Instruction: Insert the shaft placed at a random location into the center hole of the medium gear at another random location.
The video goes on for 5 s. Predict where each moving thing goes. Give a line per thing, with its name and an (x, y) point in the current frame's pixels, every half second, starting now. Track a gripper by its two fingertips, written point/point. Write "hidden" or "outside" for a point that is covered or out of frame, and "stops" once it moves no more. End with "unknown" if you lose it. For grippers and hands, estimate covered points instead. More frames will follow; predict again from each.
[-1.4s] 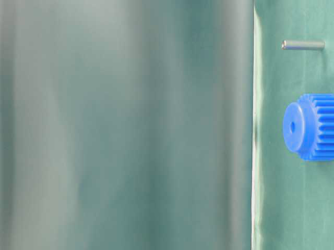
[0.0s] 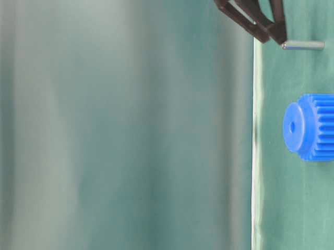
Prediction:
metal shaft: (303, 45) (303, 45) (302, 45) (288, 46) (256, 52) (254, 70) (254, 103) (258, 129) (263, 129) (268, 129) (273, 129)
black robot gripper: (282, 43)/(265, 41) (295, 52)/(276, 49) (288, 52)/(283, 51) (274, 52)/(269, 52) (241, 58)/(237, 57) (238, 76)/(235, 75) (239, 109)/(236, 107) (242, 135)/(239, 134) (247, 136)/(244, 135) (252, 137)/(249, 135) (257, 138)/(254, 136)

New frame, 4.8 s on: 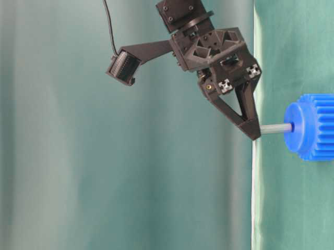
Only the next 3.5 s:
metal shaft: (271, 129) (277, 129) (282, 129) (290, 128) (299, 128) (305, 128) stops
black robot gripper: (255, 138)/(252, 136) (261, 138)/(258, 136) (267, 138)/(263, 136) (274, 137)/(271, 135) (283, 137)/(280, 134) (289, 136)/(284, 133) (274, 134)/(268, 131) (249, 129)/(245, 127)

